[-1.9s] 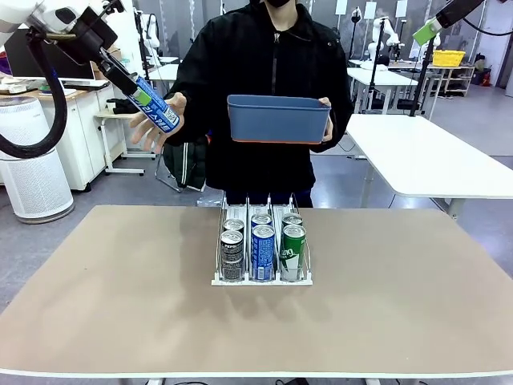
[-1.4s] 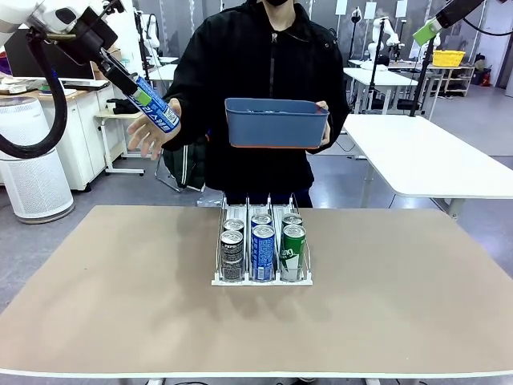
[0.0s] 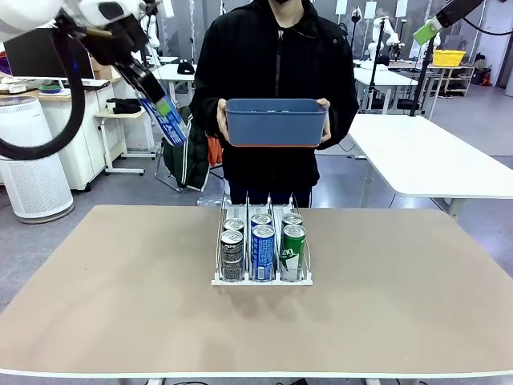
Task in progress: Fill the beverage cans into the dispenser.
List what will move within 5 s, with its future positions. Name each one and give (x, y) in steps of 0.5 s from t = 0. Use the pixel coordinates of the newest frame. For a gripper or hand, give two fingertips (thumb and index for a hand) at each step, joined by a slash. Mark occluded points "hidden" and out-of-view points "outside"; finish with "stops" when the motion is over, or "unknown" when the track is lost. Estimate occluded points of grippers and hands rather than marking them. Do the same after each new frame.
blue Pocari Sweat can: (164, 119) (192, 160) (195, 160) (203, 166) (227, 195) (246, 218) (249, 222) (256, 231) (262, 242) (262, 254) (263, 255)
robot's left gripper: (165, 111)/(154, 101) (193, 153)/(183, 143) (192, 154)/(183, 145) (209, 158)/(195, 148) (233, 189)/(216, 176) (258, 219)/(241, 205) (254, 217)/(238, 203) (263, 228)/(247, 212) (273, 244)/(259, 226) (270, 254)/(257, 236) (271, 256)/(257, 239)

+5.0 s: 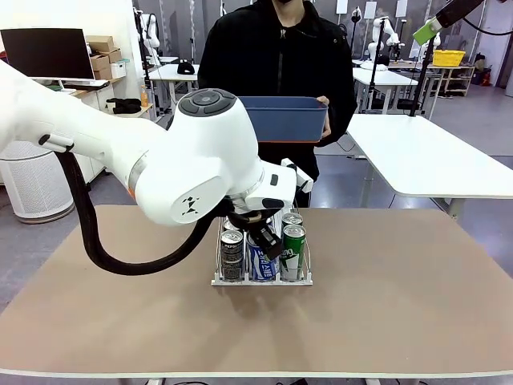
blue Pocari Sweat can: (263, 250) (264, 247) (267, 244) (266, 238) stops
robot's left gripper: (271, 256)/(257, 239) (263, 253)/(248, 236) (267, 256)/(253, 240) (269, 243)/(254, 229) (271, 244)/(256, 231) (266, 249)/(251, 237) (271, 246)/(254, 237) (271, 249)/(254, 240) (276, 248)/(250, 234) (280, 236)/(250, 221) (279, 237)/(250, 221)

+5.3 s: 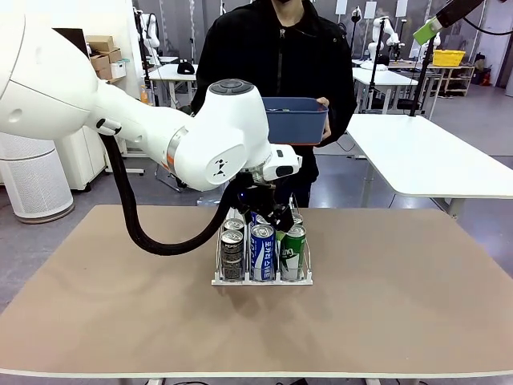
hand on the left: outside outside outside outside (236, 99)/(232, 127) (236, 99)/(232, 127) (236, 99)/(232, 127) (236, 99)/(232, 127) (236, 99)/(232, 127) (236, 99)/(232, 127) (245, 103)/(247, 120)
robot's left gripper: (280, 237)/(250, 221) (280, 236)/(250, 221) (280, 237)/(251, 221) (279, 214)/(254, 200) (224, 178)/(205, 161) (166, 114)/(154, 100) (164, 102)/(150, 90) (164, 88)/(149, 77) (161, 61)/(144, 52) (161, 46)/(144, 37) (162, 45)/(145, 37)

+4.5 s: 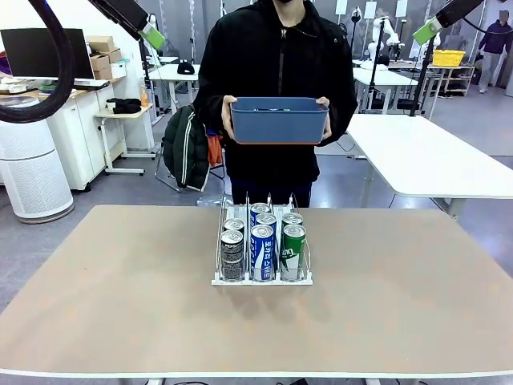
black Pepsi can: hidden hidden (267, 113) (259, 97) (214, 61) (184, 96) (179, 99) (179, 97) (179, 101) (181, 100) (184, 99)
blue plastic basket: (279, 120) (280, 120) (282, 120) (283, 121) (283, 118) (279, 115) (286, 116) (298, 114) stops
hand on the left: (236, 99)/(232, 127) (245, 103)/(247, 120) (254, 107)/(262, 114) (256, 94)/(261, 101) (230, 68)/(214, 72) (204, 99)/(190, 116) (201, 100)/(186, 119) (200, 98)/(185, 116) (200, 101)/(185, 119) (202, 100)/(187, 119) (205, 100)/(191, 118)
hand on the right: (316, 100)/(327, 127) (317, 99)/(329, 126) (318, 98)/(330, 125) (320, 100)/(332, 127) (320, 98)/(332, 124) (315, 97)/(327, 123) (320, 93)/(334, 119) (329, 89)/(342, 115) stops

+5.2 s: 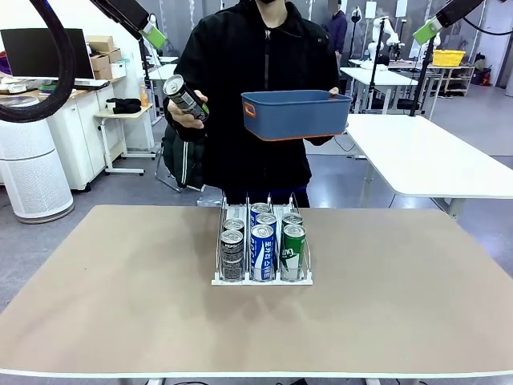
black Pepsi can: (186, 99) (185, 98) (183, 100) (181, 100) (178, 101) (174, 100) (172, 98) (172, 98) (170, 99) stops
blue plastic basket: (296, 115) (292, 115) (286, 115) (282, 116) stops
hand on the left: (207, 99)/(192, 118) (206, 98)/(191, 117) (205, 100)/(189, 119) (203, 100)/(186, 119) (200, 101)/(184, 120) (197, 100)/(179, 119) (196, 98)/(177, 116) (194, 98)/(175, 115) (191, 98)/(173, 115) stops
hand on the right: (329, 91)/(342, 118) (328, 94)/(340, 120) (323, 95)/(336, 122) (321, 96)/(333, 123) stops
robot's left gripper: (161, 45)/(144, 37) (161, 45)/(144, 37) (164, 48)/(147, 42) (172, 68)/(156, 62) (172, 73)/(154, 62) (177, 83)/(158, 73) (178, 89)/(159, 77) (175, 93)/(156, 81) (175, 97)/(156, 85) (175, 98)/(156, 86) (173, 97)/(164, 91)

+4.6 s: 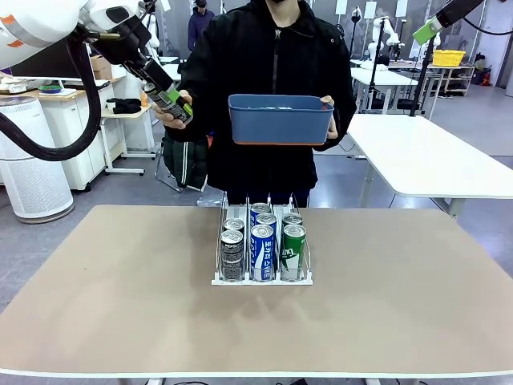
black Pepsi can: (169, 100) (167, 100) (165, 99) (164, 99) (164, 99) (164, 99) (165, 99) (166, 100) (167, 102) (168, 104) (183, 129)
hand on the left: (190, 100)/(172, 117) (189, 100)/(170, 117) (187, 100)/(169, 117) (186, 99)/(169, 116) (187, 99)/(169, 116) (187, 99)/(169, 116) (188, 90)/(153, 114) (196, 83)/(150, 114) (211, 87)/(185, 119) (226, 91)/(219, 123) (233, 93)/(234, 126)
robot's left gripper: (175, 99)/(158, 88) (173, 97)/(165, 91) (172, 96)/(160, 88) (171, 95)/(158, 88) (172, 96)/(159, 89) (172, 96)/(159, 89) (172, 96)/(159, 89) (172, 96)/(159, 89) (171, 97)/(158, 90) (171, 96)/(157, 90) (190, 118)/(176, 111)

